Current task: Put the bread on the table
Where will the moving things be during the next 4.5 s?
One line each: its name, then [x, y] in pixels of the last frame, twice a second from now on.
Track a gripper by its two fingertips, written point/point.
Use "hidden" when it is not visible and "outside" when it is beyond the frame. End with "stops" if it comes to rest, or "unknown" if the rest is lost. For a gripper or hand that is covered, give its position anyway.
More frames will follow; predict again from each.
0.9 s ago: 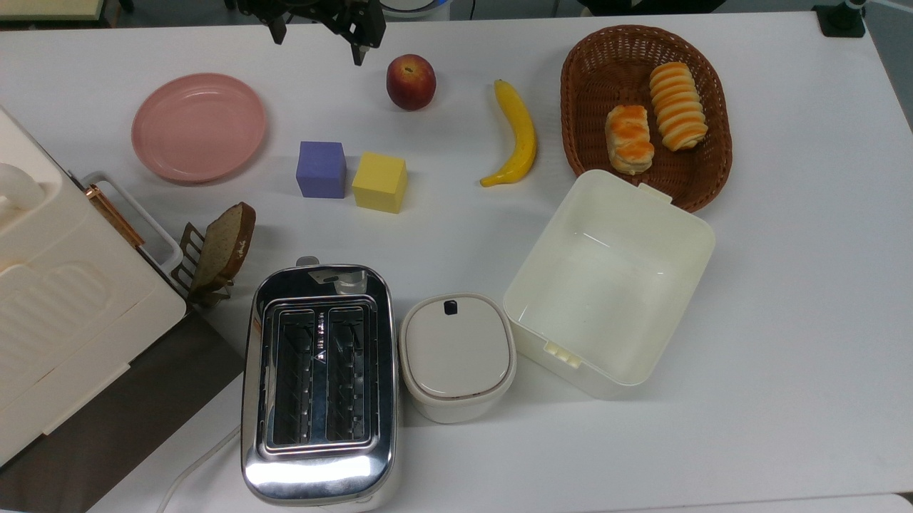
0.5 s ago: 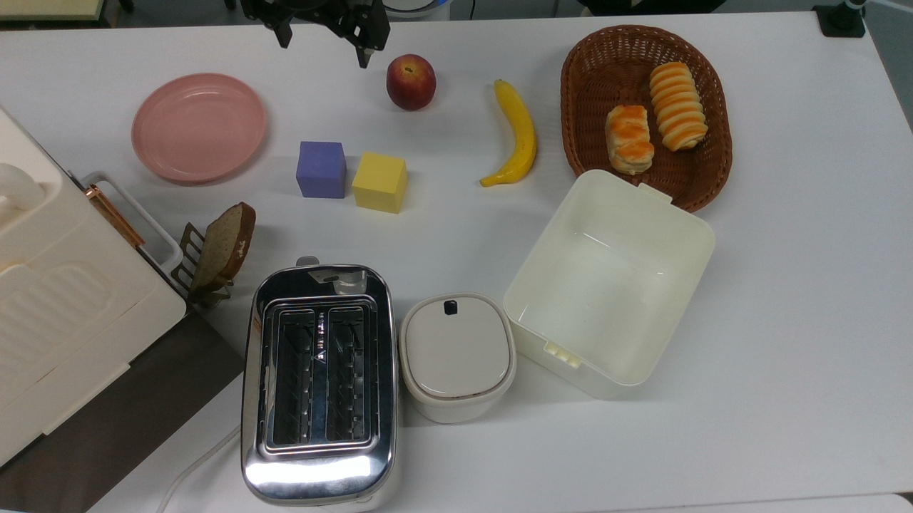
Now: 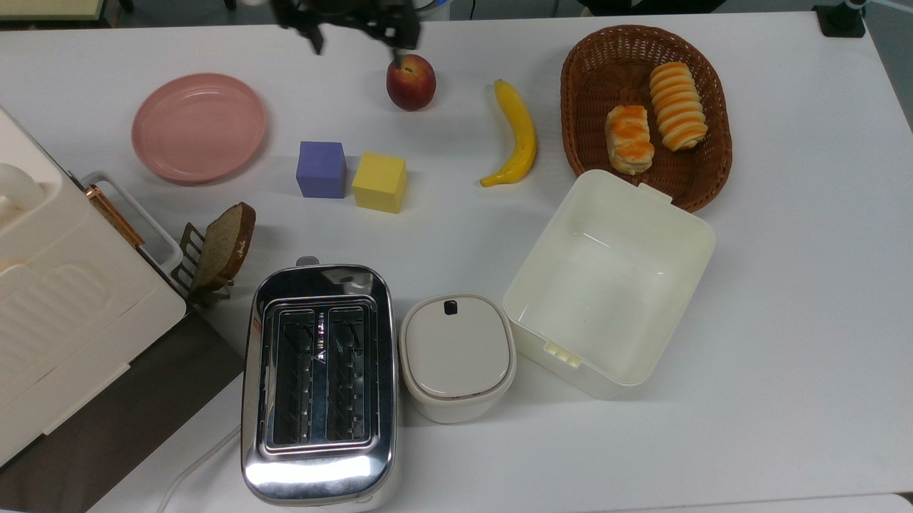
short golden bread roll: [629, 138] [629, 138] [629, 138] [630, 139] [627, 140] [591, 126] [479, 134] [428, 191] [473, 222] [477, 223]
gripper: [328, 50]/[400, 62] [474, 61]/[547, 68] [566, 103]/[630, 110] [607, 123]/[664, 131] [610, 142]/[651, 151] [594, 127]/[611, 131] [463, 126]/[473, 129] [399, 165]/[438, 174] [374, 142]/[437, 158] [275, 52]/[346, 70]

